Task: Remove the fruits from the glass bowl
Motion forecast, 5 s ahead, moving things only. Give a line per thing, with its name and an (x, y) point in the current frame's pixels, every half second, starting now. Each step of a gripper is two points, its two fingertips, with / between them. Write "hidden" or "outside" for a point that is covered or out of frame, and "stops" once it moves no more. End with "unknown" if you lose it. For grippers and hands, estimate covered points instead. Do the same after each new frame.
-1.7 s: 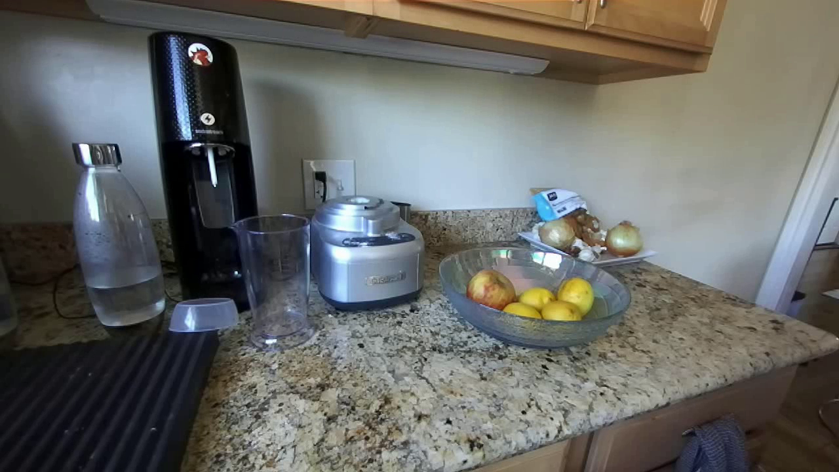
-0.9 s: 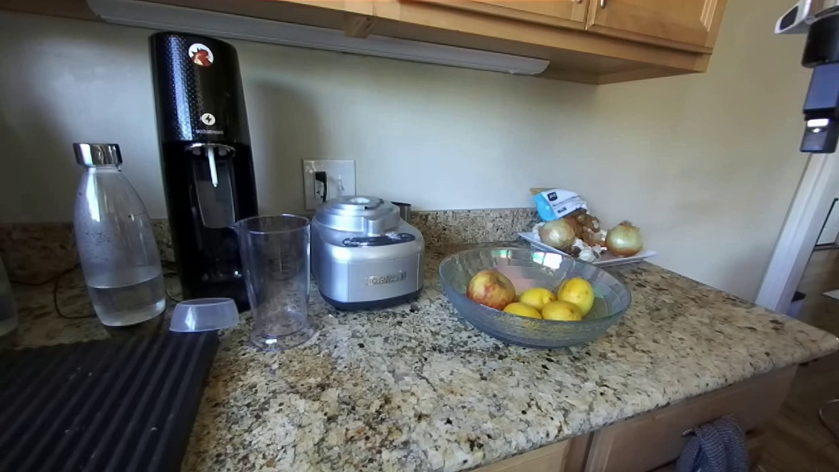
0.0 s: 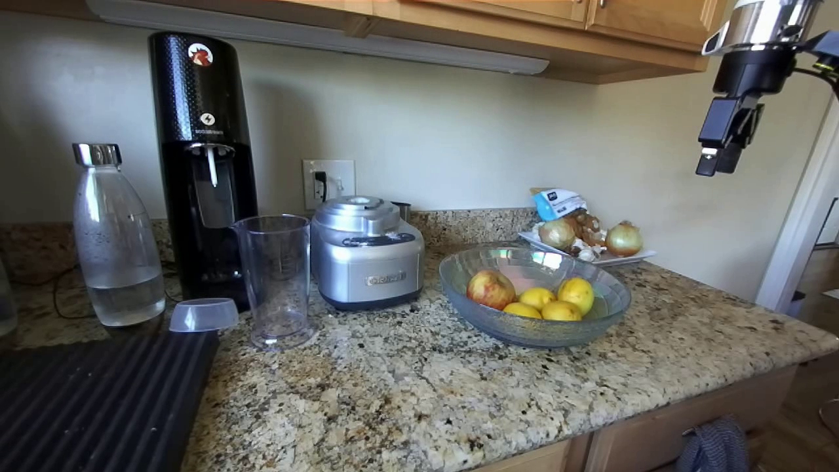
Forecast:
yellow lemon: (575, 295) (575, 295) (575, 295) (575, 295) (575, 295) (575, 295) (575, 295) (574, 295) (570, 296) (571, 280) (593, 232)
gripper: (723, 172)/(705, 175) (678, 194)/(641, 195) (639, 220)/(590, 216) (633, 225)/(584, 221) (618, 250)/(565, 241) (600, 267)/(547, 254) (603, 289)/(549, 276) (594, 300)/(546, 288) (586, 300)/(556, 293) (585, 294)/(554, 286) (604, 228)/(572, 220)

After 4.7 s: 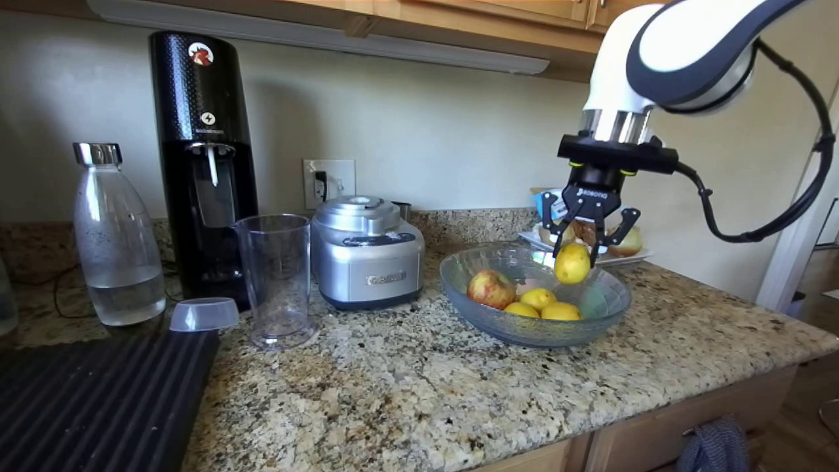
yellow lemon: (572, 264) (611, 204) (650, 218) (647, 264) (631, 294) stops
gripper: (587, 267)/(556, 260) (625, 206)/(593, 198) (668, 214)/(635, 209) (665, 266)/(635, 258) (646, 298)/(620, 288) (647, 289)/(602, 275) (650, 244)/(596, 231) (607, 241)/(554, 230) (584, 276)/(540, 278) (582, 305)/(555, 321) (572, 309)/(555, 327)

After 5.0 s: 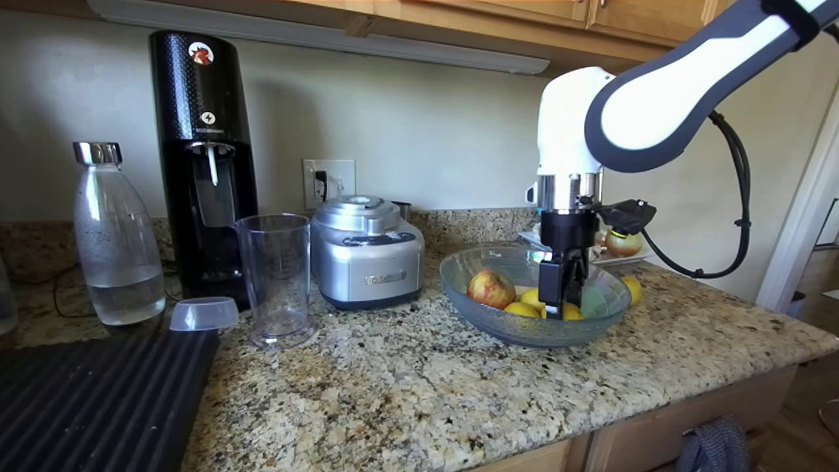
yellow lemon: (561, 316) (561, 316) (560, 315) (560, 288) (581, 219) (608, 247) (635, 274) (654, 299) (639, 311) stops
gripper: (572, 309)/(555, 327) (569, 315)/(556, 328) (566, 314)/(556, 323) (565, 285)/(554, 291) (590, 216)/(575, 219) (635, 203)/(617, 207) (664, 254)/(642, 258) (668, 297)/(643, 301) (650, 307)/(625, 308) (655, 277)/(610, 279) (637, 235)/(590, 235)

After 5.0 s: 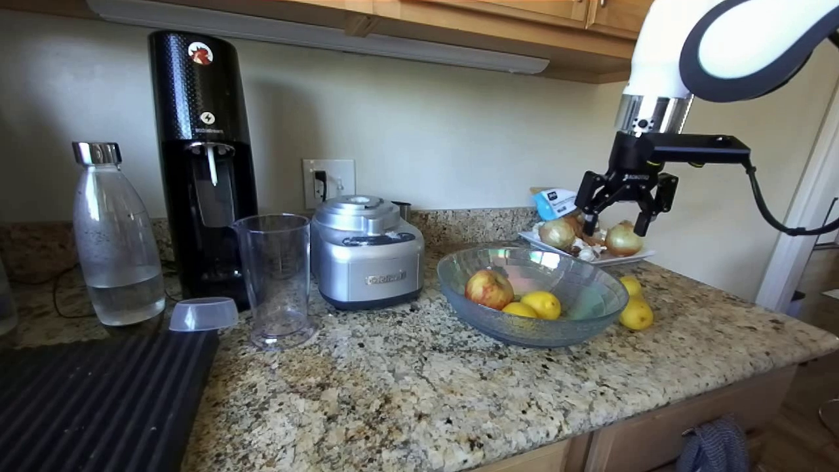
yellow lemon: (540, 307) (540, 307) (540, 307) (540, 307) (540, 307) (540, 307) (540, 307) (543, 308) (545, 309) (549, 292) (555, 268)
gripper: (637, 235)/(590, 235) (594, 240)/(556, 245) (556, 266)/(526, 277) (553, 285)/(538, 301) (558, 280)/(558, 302) (554, 285)/(561, 305) (540, 293)/(551, 313) (535, 301)/(548, 320) (536, 308)/(545, 321) (540, 306)/(549, 318) (547, 271)/(555, 283)

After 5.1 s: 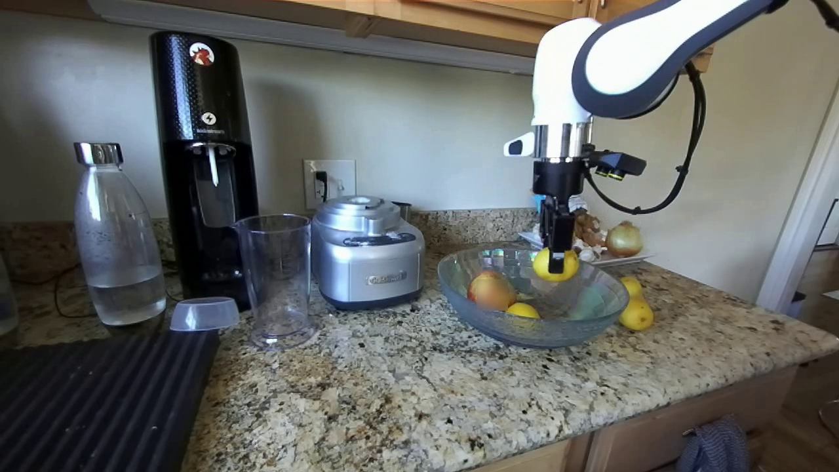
yellow lemon: (556, 265) (574, 219) (607, 218) (609, 240) (593, 261) (583, 275) hidden hidden hidden hidden hidden
gripper: (548, 263)/(555, 274) (569, 217)/(567, 226) (608, 216)/(598, 224) (618, 238)/(598, 243) (597, 264)/(575, 266) (597, 272)/(564, 275) (591, 240)/(555, 243) (582, 210)/(545, 212) (573, 233)/(534, 234) (570, 262)/(532, 266) (556, 298)/(519, 306)

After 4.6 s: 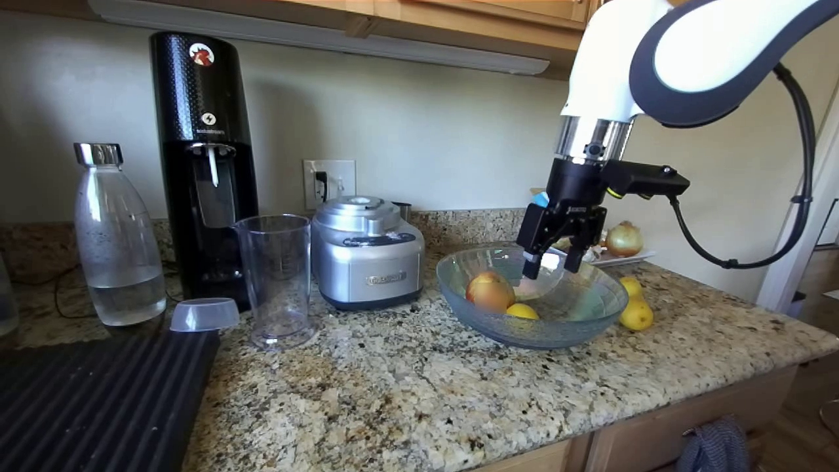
yellow lemon: (520, 316) (520, 316) (521, 316) (522, 315) (526, 305) (541, 271) (569, 218) (600, 208) (621, 239) (607, 257) (605, 260)
gripper: (568, 270)/(531, 276) (551, 302)/(514, 310) (538, 319)/(500, 326) (526, 319)/(500, 323) (530, 311)/(504, 315) (544, 271)/(518, 273) (576, 216)/(550, 216) (612, 208)/(583, 208) (637, 240)/(607, 239) (619, 260)/(591, 255) (613, 258)/(587, 252)

